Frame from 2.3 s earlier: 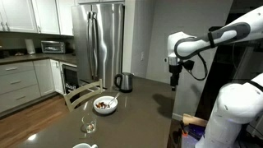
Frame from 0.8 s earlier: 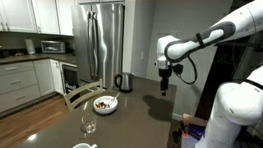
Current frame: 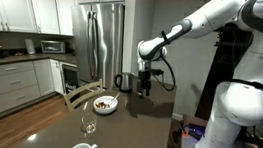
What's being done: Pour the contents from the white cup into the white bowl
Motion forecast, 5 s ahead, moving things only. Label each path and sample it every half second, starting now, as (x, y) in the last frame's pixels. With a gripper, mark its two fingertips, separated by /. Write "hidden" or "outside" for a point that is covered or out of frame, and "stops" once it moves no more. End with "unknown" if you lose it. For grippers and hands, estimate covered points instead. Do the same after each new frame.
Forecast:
gripper: (148, 96)/(142, 99) (146, 100)/(140, 103) (146, 101)/(140, 104) (145, 110)/(137, 109) (145, 112)/(137, 111) (144, 122)/(133, 118) (142, 128)/(129, 119) (144, 129)/(128, 121) (143, 129)/(127, 121) (138, 132)/(122, 123) (123, 133)/(108, 123)

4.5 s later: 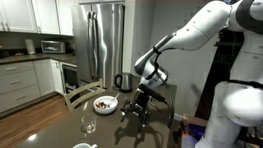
gripper: (139, 131)/(123, 123) (125, 133)/(109, 123) (108, 140)/(94, 129) (107, 143)/(92, 132) (111, 145)/(97, 134) (108, 143)/(96, 132) (106, 146)/(93, 134) outside/(90, 141) outside/(90, 146) outside outside

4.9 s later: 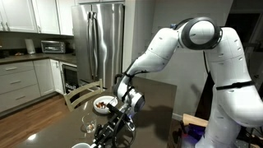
white cup: (83, 146) (82, 146) (81, 146) (84, 145) (86, 145) (89, 144) (92, 142) (95, 140) (97, 137) (100, 133) (101, 129)
gripper: outside outside (92, 146)/(90, 145) (95, 145)/(93, 143) (97, 143)/(95, 141) (100, 139)/(98, 137) (103, 136)/(101, 134) (105, 134)/(103, 133) (107, 131)/(105, 129) (109, 126)/(107, 125) (109, 123)/(108, 121)

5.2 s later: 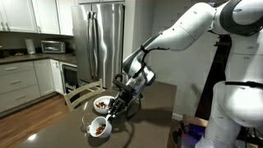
white cup: (101, 127) (102, 122) (103, 117) (104, 114) (106, 111) (107, 112) (110, 110) (110, 108) (109, 105) (109, 99) (108, 98)
gripper: (109, 121)/(108, 119) (110, 115)/(108, 113) (111, 111)/(109, 110) (112, 108)/(111, 106) (113, 105)/(112, 104) (114, 107)/(112, 106) (116, 105)/(115, 104) (116, 104)/(115, 102) (116, 100)/(115, 99) (115, 94)/(114, 93) (115, 94)/(113, 92)

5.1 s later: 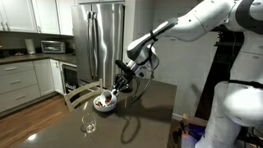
white cup: (108, 98) (108, 95) (107, 94) (106, 95) (107, 96) (109, 94) (108, 93) stops
gripper: (114, 94)/(113, 92) (114, 92)/(112, 90) (113, 90)/(112, 89) (112, 91)/(110, 90) (112, 93)/(110, 92) (114, 91)/(113, 90) (114, 90)/(113, 88) stops

